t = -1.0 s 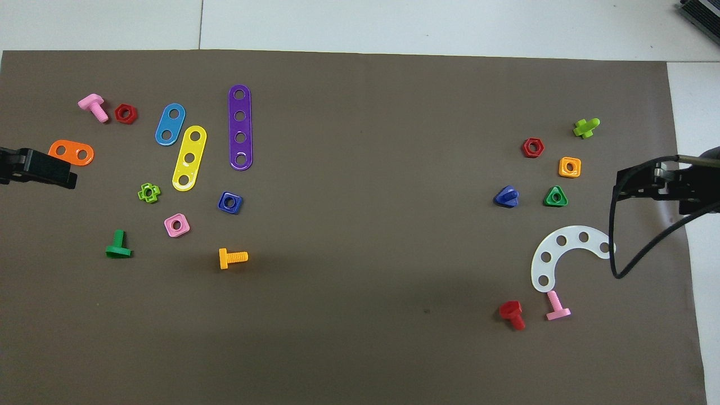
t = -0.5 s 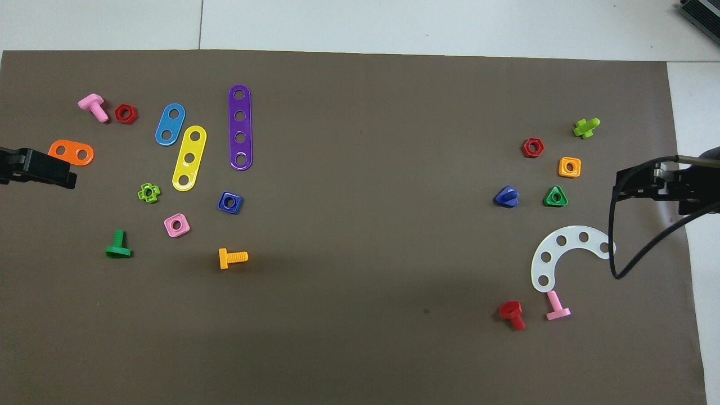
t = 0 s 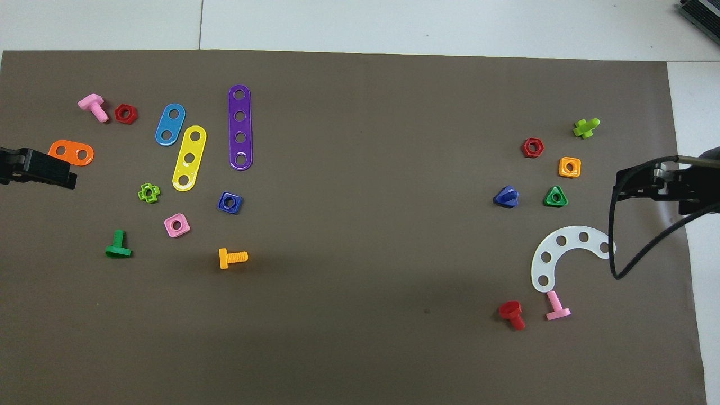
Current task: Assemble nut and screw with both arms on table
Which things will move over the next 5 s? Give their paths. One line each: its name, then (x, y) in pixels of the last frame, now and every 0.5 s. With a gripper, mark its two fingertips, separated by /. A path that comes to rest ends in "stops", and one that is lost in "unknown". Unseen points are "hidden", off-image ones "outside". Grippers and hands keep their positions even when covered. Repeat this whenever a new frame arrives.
blue square nut: (229, 202) (229, 202) (229, 202) (229, 202) (229, 202) (230, 203) (232, 204) (228, 203) (225, 194) (227, 188) (238, 187)
blue screw with triangular head: (507, 197) (507, 197) (507, 197) (507, 197) (507, 197) (502, 197) (484, 190) (419, 199) hidden hidden (364, 222)
robot's left gripper: (68, 180)/(5, 177) (120, 192)/(65, 187) (200, 195)/(158, 186) (230, 204)/(197, 193) (241, 204)/(211, 191) (242, 206)/(216, 194) (237, 207)/(220, 198) (233, 208)/(215, 202) (232, 192)/(212, 190) (237, 188)/(216, 188) (269, 187)/(248, 189)
robot's right gripper: (679, 199)/(616, 186) (640, 182)/(583, 172) (584, 171)/(537, 164) (539, 183)/(499, 178) (521, 191)/(487, 187) (508, 190)/(497, 189) (486, 183)/(478, 182) (419, 192)/(411, 190) (379, 209)/(371, 207) (376, 217)/(359, 212) (425, 195)/(386, 181)

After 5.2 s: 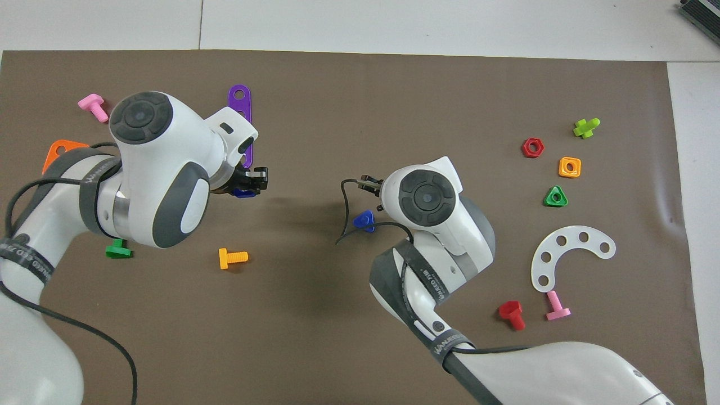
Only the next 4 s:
blue square nut: (244, 188) hidden hidden hidden hidden hidden (364, 222) stops
robot's left gripper: (300, 191)/(280, 195) (353, 210)/(334, 216) (372, 217)/(353, 225) (375, 215)/(357, 223) (373, 217)/(356, 225) (381, 213)/(346, 227) (331, 182)/(287, 198) (184, 195)/(131, 198) (90, 205)/(29, 206)
robot's right gripper: (454, 185)/(414, 171) (548, 179)/(502, 166) (620, 186)/(569, 174) (657, 170)/(598, 156) (652, 177)/(594, 163) (646, 183)/(588, 169) (643, 184)/(584, 171) stops

